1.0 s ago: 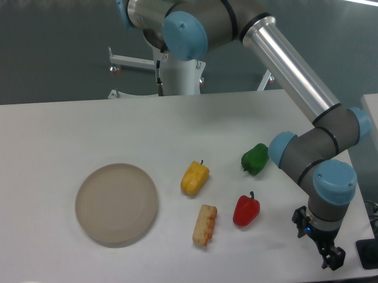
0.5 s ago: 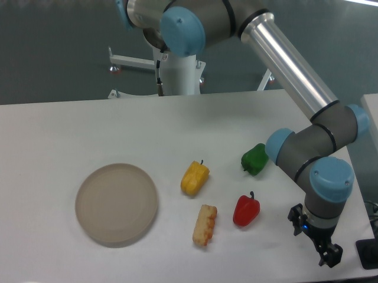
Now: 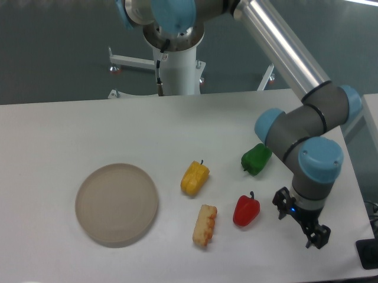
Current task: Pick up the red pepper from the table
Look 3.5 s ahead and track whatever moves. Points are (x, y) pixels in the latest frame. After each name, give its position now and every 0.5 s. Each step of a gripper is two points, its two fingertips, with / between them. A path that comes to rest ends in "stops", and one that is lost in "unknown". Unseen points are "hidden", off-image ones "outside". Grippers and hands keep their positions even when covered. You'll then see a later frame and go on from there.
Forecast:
red bell pepper: (246, 210) (246, 210) (246, 210) (246, 210) (246, 210) (246, 210) (246, 210) (252, 205)
gripper: (308, 243)/(282, 217) (285, 227)/(256, 204) (269, 212)/(240, 194) (263, 213)/(235, 194) (260, 214)/(233, 196) (260, 214)/(233, 196) (257, 213)/(238, 200) (262, 211)/(244, 198)

